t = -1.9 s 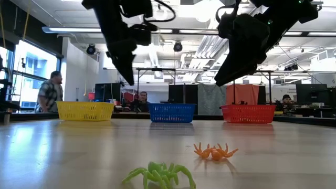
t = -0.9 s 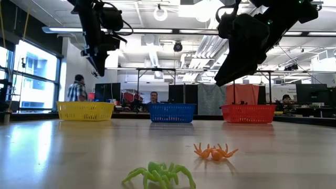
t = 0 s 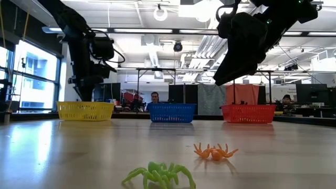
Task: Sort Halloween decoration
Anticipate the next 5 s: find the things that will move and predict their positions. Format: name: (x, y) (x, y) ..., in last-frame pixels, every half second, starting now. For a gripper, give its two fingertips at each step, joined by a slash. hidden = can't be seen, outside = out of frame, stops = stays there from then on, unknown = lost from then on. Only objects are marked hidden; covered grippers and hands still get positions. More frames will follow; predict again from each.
robot's left gripper: (89, 105)/(89, 105) (88, 105)/(89, 105) (88, 103)/(90, 104) (119, 59)/(121, 56) outside outside outside stops
robot's right gripper: (215, 80)/(217, 84) (215, 80)/(217, 84) (215, 79)/(217, 84) (211, 17)/(209, 35) outside/(327, 18) outside outside outside outside outside outside

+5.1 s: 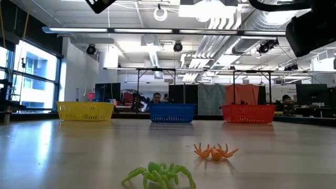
robot's left gripper: outside outside outside outside outside outside outside outside outside outside (104, 44)/(104, 44)
robot's right gripper: outside outside outside (309, 84)/(309, 84) outside outside outside outside outside outside outside/(229, 5)

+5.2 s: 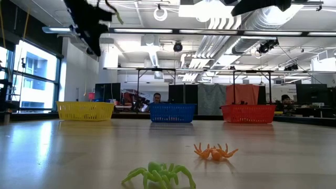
robot's left gripper: (99, 55)/(99, 55) (90, 89)/(90, 89) (94, 96)/(94, 96) (94, 96)/(96, 98) (106, 84)/(108, 83) outside outside outside outside outside outside
robot's right gripper: (227, 3)/(232, 14) (227, 18)/(232, 27) (226, 22)/(232, 30) (226, 22)/(232, 30) (232, 2)/(235, 16) (320, 39)/(325, 53) outside outside outside outside outside

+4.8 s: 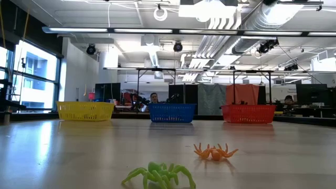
robot's left gripper: outside outside outside outside outside outside outside outside (198, 27)/(198, 27) (232, 50)/(232, 50) (227, 80)/(227, 80)
robot's right gripper: (266, 4)/(266, 4) outside outside outside outside outside outside outside outside outside outside

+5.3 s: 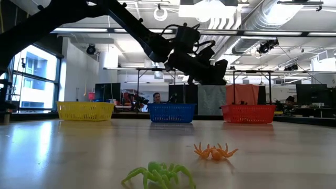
orange toy spider: (215, 153) (215, 153) (215, 153) (215, 153) (215, 153) (215, 153) (215, 153) (217, 153) (225, 155) (215, 155) (204, 147)
robot's left gripper: (224, 83)/(224, 83) (228, 83)/(229, 82) (227, 83)/(231, 82) (227, 78)/(230, 76) (197, 63)/(192, 57) (180, 48)/(172, 40) outside (221, 118)/(219, 120) (213, 148)/(212, 158) (193, 161)/(191, 164) (190, 157)/(190, 157)

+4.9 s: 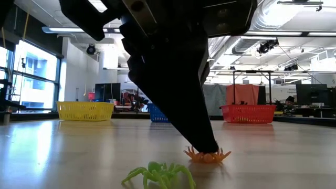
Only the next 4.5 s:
orange toy spider: (207, 155) (190, 111) (140, 65) (114, 55) (127, 67) (147, 79) (166, 90) (170, 94) (168, 98) hidden
robot's left gripper: (192, 161)/(192, 161) (181, 129)/(181, 129) (139, 53)/(138, 53) (105, 55)/(105, 55) (152, 67)/(152, 67) (169, 89)/(169, 89) (169, 90)/(170, 89) (169, 91)/(173, 88) (165, 97)/(165, 101) (165, 95)/(165, 99)

